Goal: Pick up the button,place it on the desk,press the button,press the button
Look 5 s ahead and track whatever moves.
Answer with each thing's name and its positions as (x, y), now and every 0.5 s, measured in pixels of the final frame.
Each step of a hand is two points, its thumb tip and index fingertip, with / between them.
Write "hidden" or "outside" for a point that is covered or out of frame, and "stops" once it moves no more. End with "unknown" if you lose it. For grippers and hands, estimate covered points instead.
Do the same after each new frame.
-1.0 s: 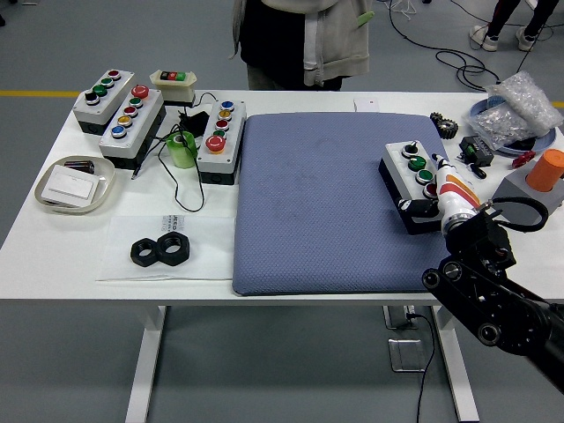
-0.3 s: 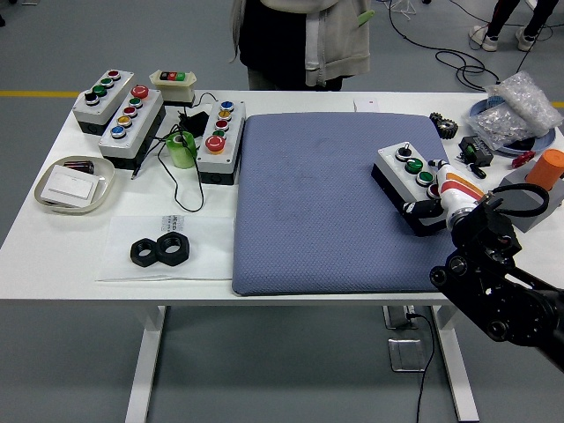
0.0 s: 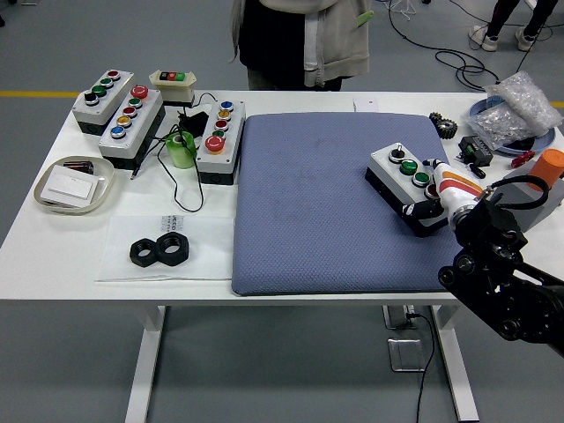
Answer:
grey four-button control box: (409, 189) (362, 199) (339, 204) (342, 216) (347, 222) stops
robot hand: (403, 210)/(423, 162) (368, 223)/(367, 170) (357, 226)/(336, 174) (362, 237)/(338, 185) (368, 243)/(343, 192) (370, 238)/(342, 176) (377, 213)/(355, 138) (389, 209)/(369, 158) (394, 220)/(375, 192) (397, 227)/(381, 202) (394, 227)/(379, 201)

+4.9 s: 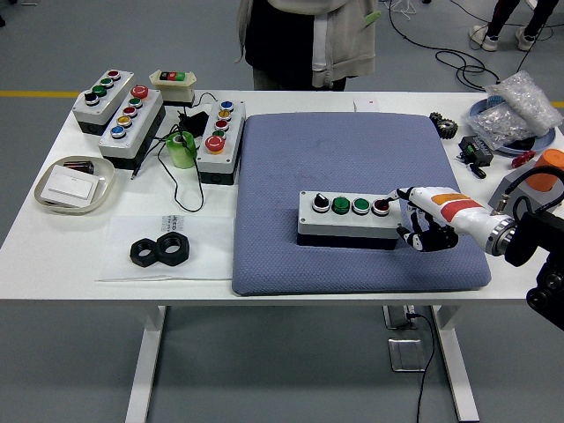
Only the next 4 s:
grey four-button control box: (350, 219) (349, 219) (348, 219) (347, 219) (348, 219) (348, 219) (384, 195) (417, 189) (413, 193)
robot hand: (397, 229)/(382, 203) (381, 218)/(363, 194) (379, 225)/(360, 201) (377, 225)/(358, 202) (409, 149)/(404, 105) outside outside outside outside
human hand: outside outside outside outside outside (352, 176)/(382, 197) (396, 161)/(394, 197) (435, 161)/(425, 198) (433, 166)/(420, 203)

